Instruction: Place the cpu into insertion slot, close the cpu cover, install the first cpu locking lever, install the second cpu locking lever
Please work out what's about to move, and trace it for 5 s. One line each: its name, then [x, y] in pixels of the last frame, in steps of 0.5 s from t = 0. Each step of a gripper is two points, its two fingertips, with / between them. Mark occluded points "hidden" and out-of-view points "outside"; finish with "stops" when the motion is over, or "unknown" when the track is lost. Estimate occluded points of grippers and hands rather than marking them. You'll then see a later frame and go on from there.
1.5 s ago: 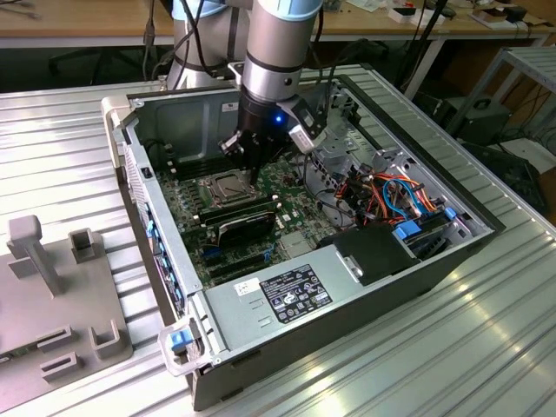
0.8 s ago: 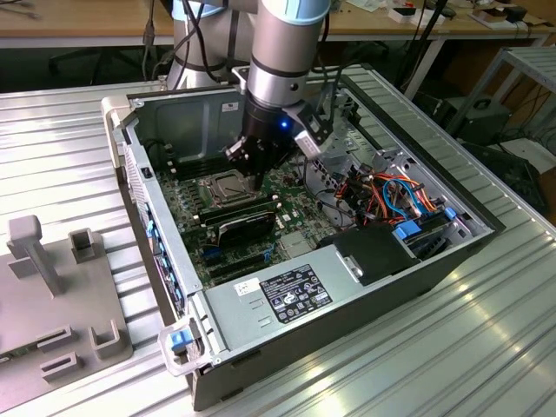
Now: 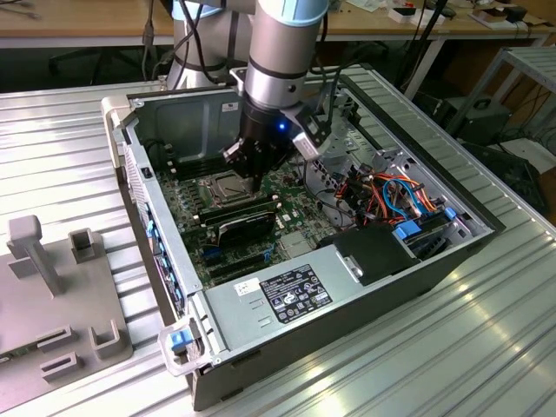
metal CPU locking lever: [249, 188] [247, 188] [245, 189] [243, 190] [241, 191] [239, 193] [237, 195] [235, 197] stops
gripper: [254, 187]/[253, 187] [250, 187]/[250, 187] [246, 189]/[246, 189] [241, 191]/[240, 191] [235, 193]/[234, 193] [231, 196]/[230, 196] [227, 198]/[226, 198] [224, 201]/[224, 201] [220, 202]/[220, 202] stops

